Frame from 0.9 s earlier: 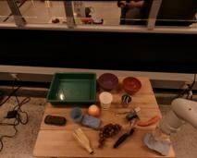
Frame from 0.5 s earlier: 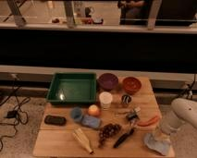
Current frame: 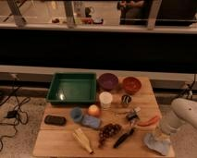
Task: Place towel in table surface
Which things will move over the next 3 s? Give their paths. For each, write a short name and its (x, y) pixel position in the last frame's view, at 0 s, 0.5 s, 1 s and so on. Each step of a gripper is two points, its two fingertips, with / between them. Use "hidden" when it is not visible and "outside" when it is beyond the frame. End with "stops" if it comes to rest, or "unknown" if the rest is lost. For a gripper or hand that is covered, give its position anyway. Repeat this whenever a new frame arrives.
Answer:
light blue towel: (157, 144) (155, 139) (153, 135) stops
robot's right gripper: (158, 143)/(153, 131) (161, 148)/(151, 126) (161, 147)/(151, 126) (161, 147)/(151, 126) (161, 148)/(151, 125) (161, 147)/(151, 124) (164, 144)/(155, 119)

